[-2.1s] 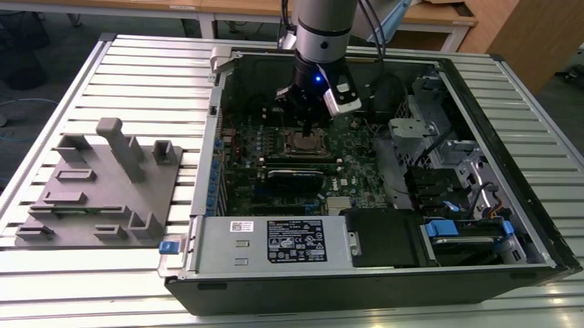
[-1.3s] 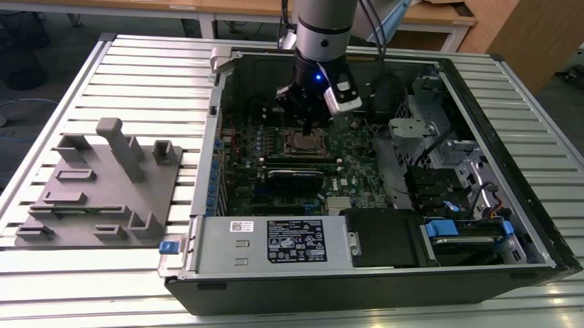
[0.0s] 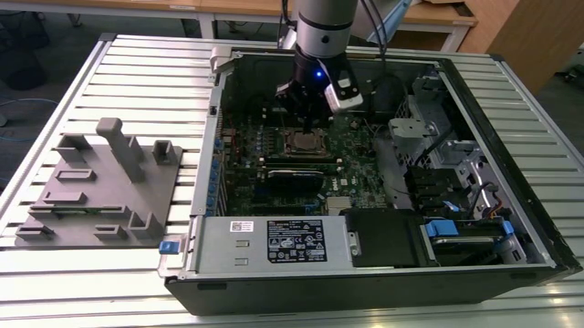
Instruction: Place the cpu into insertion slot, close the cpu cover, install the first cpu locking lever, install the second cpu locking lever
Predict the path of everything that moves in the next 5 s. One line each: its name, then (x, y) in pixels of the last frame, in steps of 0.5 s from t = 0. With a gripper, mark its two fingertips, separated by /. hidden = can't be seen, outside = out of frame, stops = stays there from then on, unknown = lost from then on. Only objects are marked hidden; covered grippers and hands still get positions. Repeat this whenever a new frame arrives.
gripper: (307, 137)/(307, 137) (307, 136)/(307, 136) (307, 136)/(307, 136) (307, 136)/(307, 136) (306, 136)/(306, 136) (299, 136)/(299, 136) (294, 136)/(294, 136) (289, 136)/(289, 136) (287, 136)/(287, 136) (287, 133)/(286, 133) (284, 132)/(284, 132)

